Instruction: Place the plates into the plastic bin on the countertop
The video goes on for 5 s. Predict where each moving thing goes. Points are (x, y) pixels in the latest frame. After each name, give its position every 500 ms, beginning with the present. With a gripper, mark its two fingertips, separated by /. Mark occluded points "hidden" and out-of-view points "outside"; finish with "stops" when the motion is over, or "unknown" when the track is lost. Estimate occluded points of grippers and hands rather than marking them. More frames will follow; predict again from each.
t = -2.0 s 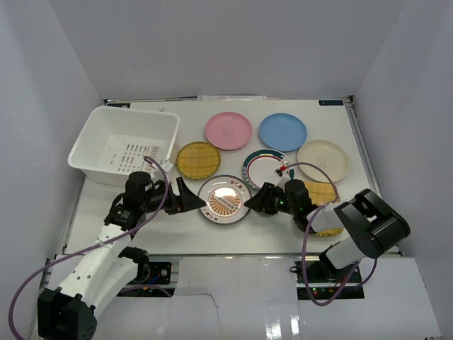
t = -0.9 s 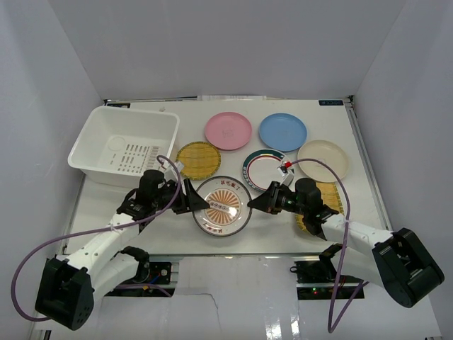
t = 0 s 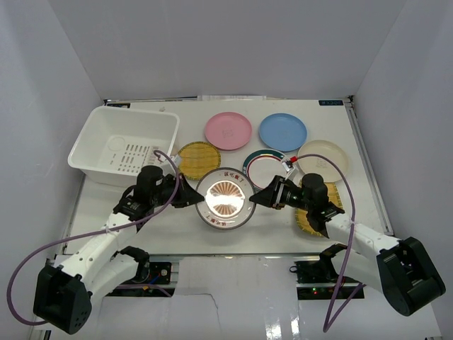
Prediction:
orange sunburst patterned plate: (225, 198) (210, 118) (126, 129) (134, 154) (130, 158) stops
green-rimmed white plate: (268, 170) (268, 170) (268, 170) (268, 170) (266, 171) (251, 177) (235, 182) (235, 180) (235, 180) (233, 176) (149, 114)
robot's left gripper: (203, 197)/(203, 197) (186, 124)/(186, 124) (112, 141)/(112, 141) (113, 155)/(125, 138) (149, 143)/(164, 133) (190, 170)/(203, 168) (212, 184)/(225, 182) (208, 178)/(220, 178) (202, 184)/(213, 184) (212, 175)/(212, 175) (131, 128)/(131, 128)
robot's right gripper: (249, 198)/(253, 198) (258, 189)/(266, 190) (263, 195)/(276, 198) (267, 193)/(281, 199) (272, 185)/(277, 191) (273, 185)/(273, 185) (256, 193)/(256, 193) (257, 191)/(257, 191) (257, 191)/(257, 191) (252, 188)/(259, 191) (250, 184)/(262, 186)

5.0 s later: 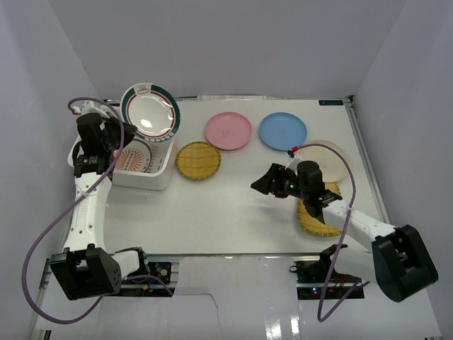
green-rimmed white plate: (150, 113) (129, 143) (134, 152) (125, 156) (125, 157) (125, 157) (125, 157) (125, 157) (125, 157) hidden (125, 157)
round woven bamboo plate: (198, 161) (198, 161) (205, 169) (219, 188) (220, 184) (218, 175) (139, 128) (127, 148) (128, 155) stops
pink plate: (228, 131) (228, 131) (228, 131) (228, 131) (228, 131) (228, 131) (228, 131) (228, 131) (227, 131) (236, 136) (234, 153)
robot's left gripper: (135, 127)/(135, 127) (114, 152)/(117, 148) (117, 154)/(131, 138) (160, 163)/(175, 157) (188, 183)/(202, 181) (202, 177)/(202, 177) (130, 130)/(131, 130) (116, 153)/(119, 149) (118, 153)/(132, 136) (165, 143)/(180, 137) (207, 162)/(214, 162)
robot's right gripper: (251, 185)/(262, 187) (227, 169)/(238, 174) (215, 164)/(217, 165) (237, 187)/(237, 187) (241, 181)/(241, 181) (240, 182)/(244, 184) (250, 160)/(261, 164) (243, 141)/(256, 148) (243, 142)/(245, 143) (257, 144)/(257, 144) (259, 155)/(259, 155)

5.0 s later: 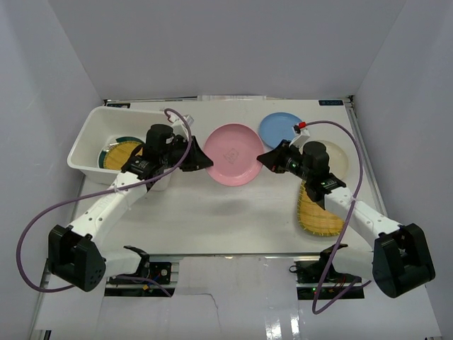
pink plate: (234, 154) (187, 119) (132, 132) (131, 143) (132, 150) (127, 152) (128, 152) (131, 152) (133, 153) (137, 152) hidden
blue plate: (283, 132) (283, 132) (283, 132) (283, 132) (277, 128) (266, 123) (238, 146) (180, 123) (134, 137) (137, 148) (144, 152)
cream plate: (323, 161) (323, 161) (323, 161) (323, 161) (323, 161) (323, 161) (323, 161) (323, 161) (322, 160) (311, 153) (278, 135)
robot's left gripper: (210, 162)/(212, 162) (183, 136)/(183, 136) (121, 153)/(121, 153) (113, 159)/(122, 146) (128, 143)/(141, 129) (199, 146)/(214, 143) (219, 147)/(221, 147) (155, 128)/(157, 127) (116, 153)/(119, 148) (117, 152)/(128, 134) (183, 138)/(198, 133)
robot's right gripper: (258, 157)/(258, 157) (254, 158)/(266, 158) (284, 126)/(289, 128) (296, 128)/(310, 131) (297, 126)/(297, 126) (290, 121)/(290, 121) (266, 139)/(268, 139) (302, 135)/(316, 141) (339, 158)/(352, 171) (338, 165)/(338, 165) (304, 139)/(304, 139)

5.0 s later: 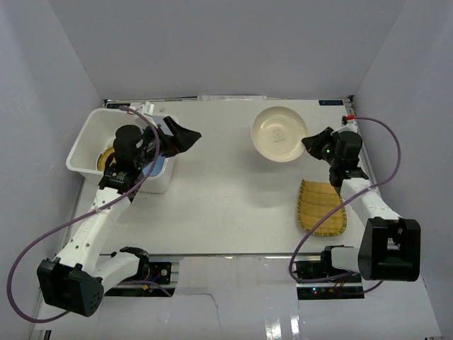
cream plate: (280, 134) (240, 158) (188, 127) (141, 140) (146, 151) stops
oblong woven bamboo tray: (321, 208) (321, 208) (321, 208) (321, 208) (296, 197) (280, 180) (271, 158) (245, 150) (181, 123) (138, 152) (144, 151)
robot's left gripper: (183, 138)/(199, 133) (220, 155)/(222, 155) (169, 131)/(172, 130) (123, 152)/(127, 145) (129, 151)/(141, 135) (183, 147)/(198, 142) (231, 167)/(248, 168) (241, 162)/(241, 162) (146, 121)/(146, 121) (115, 158)/(125, 143) (168, 135)/(184, 129)
robot's right gripper: (304, 139)/(304, 139) (262, 152)/(264, 152) (288, 148)/(304, 153) (333, 192)/(347, 207) (312, 195)/(314, 198) (296, 186)/(297, 186) (291, 155)/(291, 155) (281, 156)/(284, 158) (280, 155)/(287, 159) (275, 163)/(283, 166) (271, 167)/(281, 170)

